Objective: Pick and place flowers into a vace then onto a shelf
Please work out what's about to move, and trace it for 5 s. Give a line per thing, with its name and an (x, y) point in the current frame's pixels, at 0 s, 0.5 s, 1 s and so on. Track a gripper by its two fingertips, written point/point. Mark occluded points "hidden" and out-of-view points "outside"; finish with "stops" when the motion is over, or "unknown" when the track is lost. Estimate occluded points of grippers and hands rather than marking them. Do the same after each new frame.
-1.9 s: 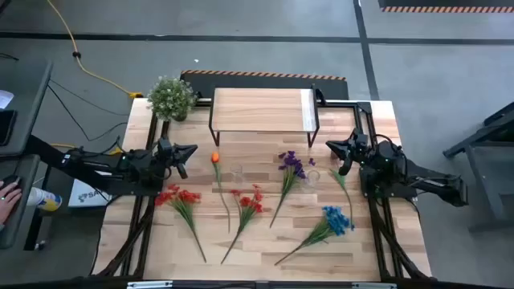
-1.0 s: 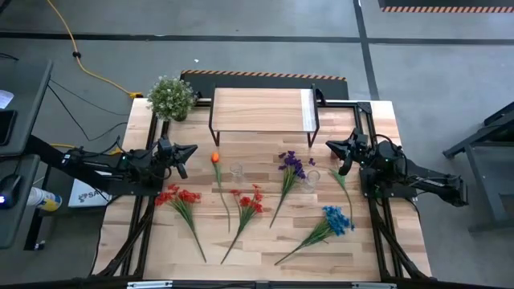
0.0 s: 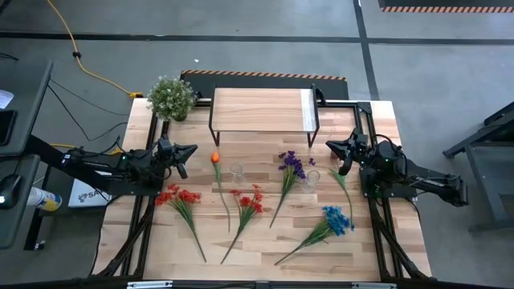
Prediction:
red broom: hidden hidden hidden hidden hidden hidden hidden hidden hidden (356, 13) (252, 14)
robot's left gripper: (197, 146)/(198, 148) (198, 147)/(198, 148) (191, 139)/(191, 140) (173, 132)/(172, 133) (191, 140)/(191, 141) (209, 154)/(210, 155) (211, 161)/(212, 161) (207, 155)/(208, 156) (205, 161)/(206, 162) (204, 168)/(206, 169) (203, 172)/(205, 173)
robot's right gripper: (326, 143)/(327, 142) (326, 143)/(327, 142) (333, 135)/(333, 135) (373, 123)/(372, 122) (380, 122)/(380, 122) (393, 122)/(392, 122) (393, 123)/(392, 123) (393, 123)/(392, 123) (398, 123)/(398, 123) stops

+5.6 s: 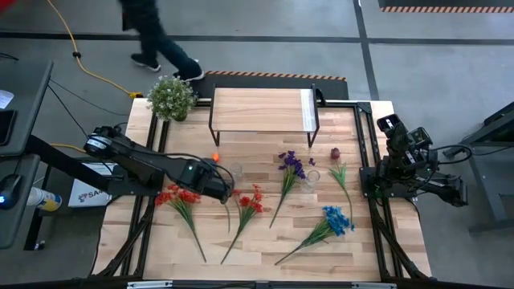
red broom: (128, 16) (137, 25) (146, 34) (125, 12) hidden hidden (154, 2) hidden hidden hidden hidden
red dustpan: (4, 4) (26, 48) (47, 92) (51, 101) stops
robot's left gripper: (214, 186)/(216, 186) (210, 188)/(212, 188) (220, 194)/(222, 194) (220, 194)/(224, 194) (217, 196)/(228, 196) (215, 196)/(225, 196) (215, 196)/(224, 196) (213, 197)/(223, 197) (212, 198)/(221, 198) (211, 198)/(220, 198) (214, 197)/(214, 197)

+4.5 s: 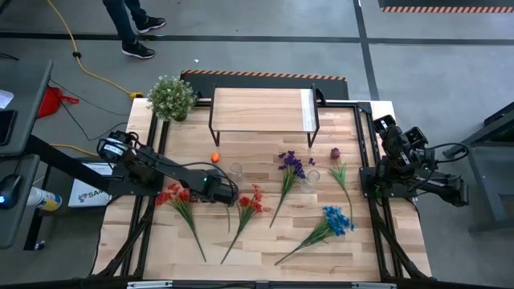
orange tulip: (220, 185) (218, 185) (217, 186) (214, 188) (211, 191) (204, 193) (214, 175) (222, 158) (228, 142) (225, 128) (222, 122)
robot's left gripper: (211, 198)/(220, 198) (214, 197)/(214, 197) (213, 197)/(213, 197) (210, 199)/(210, 199) (208, 203)/(208, 203) (201, 209)/(201, 209) (218, 196)/(218, 196) (229, 176)/(229, 176) (232, 159)/(232, 159) (230, 143)/(230, 143) (221, 134)/(221, 134)

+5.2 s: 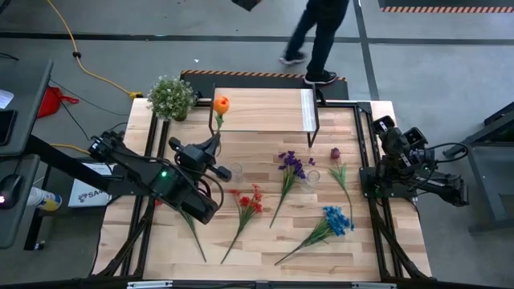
orange tulip: (220, 121) (214, 123) (209, 125) (210, 128) (215, 132) (218, 136) (221, 139) (225, 145) stops
red broom: (247, 3) hidden hidden hidden (259, 2) (251, 6) (237, 14) (207, 9) (144, 8) (136, 8) (174, 3)
robot's left gripper: (219, 135)/(220, 135) (215, 142)/(215, 142) (217, 140)/(217, 140) (222, 141)/(222, 141) (225, 145)/(225, 145) (225, 149)/(225, 149) (228, 153)/(228, 153) (229, 154)/(231, 155) (228, 157)/(232, 158) (228, 162)/(232, 163) (224, 170)/(228, 172)
robot's right gripper: (389, 129)/(389, 129) (387, 127)/(386, 127) (381, 125)/(381, 125) stops

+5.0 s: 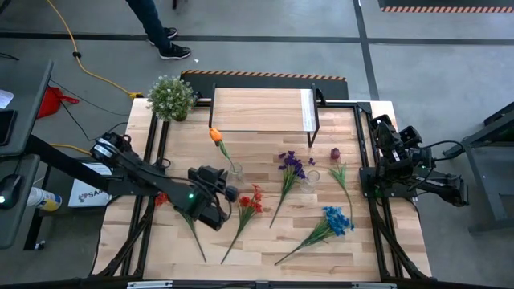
red broom: (174, 3) hidden (195, 1) (186, 3) hidden hidden hidden (140, 29) (135, 44) (126, 36) (124, 29)
robot's left gripper: (224, 170)/(228, 172) (212, 190)/(215, 192) (194, 216)/(199, 216) (190, 224)/(195, 224) (189, 232)/(194, 232) (190, 236)/(195, 235) (194, 237)/(200, 236) (186, 235)/(199, 232) (187, 233)/(197, 231) (193, 229)/(198, 228) (195, 228)/(196, 228)

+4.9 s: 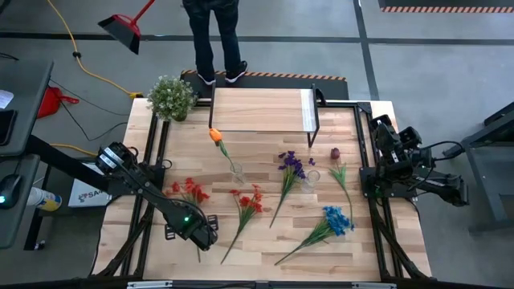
red flower bunch: (190, 206) (190, 206) (194, 206) (193, 200) (192, 195) (199, 193) (221, 201) (241, 204) (252, 195) (267, 167) (260, 141)
red broom: (124, 29) (121, 29) (95, 33) (90, 26) (86, 19) (88, 18) (97, 24) (106, 31) (119, 35) (121, 21) (144, 25)
robot's left gripper: (195, 228)/(196, 228) (196, 229)/(197, 229) (198, 229)/(199, 229) (191, 223)/(192, 223) (193, 215)/(194, 215) (201, 217)/(202, 217) (214, 231)/(215, 231) (235, 234)/(236, 234) (246, 216)/(247, 216) (252, 180)/(253, 181) (246, 153)/(247, 153)

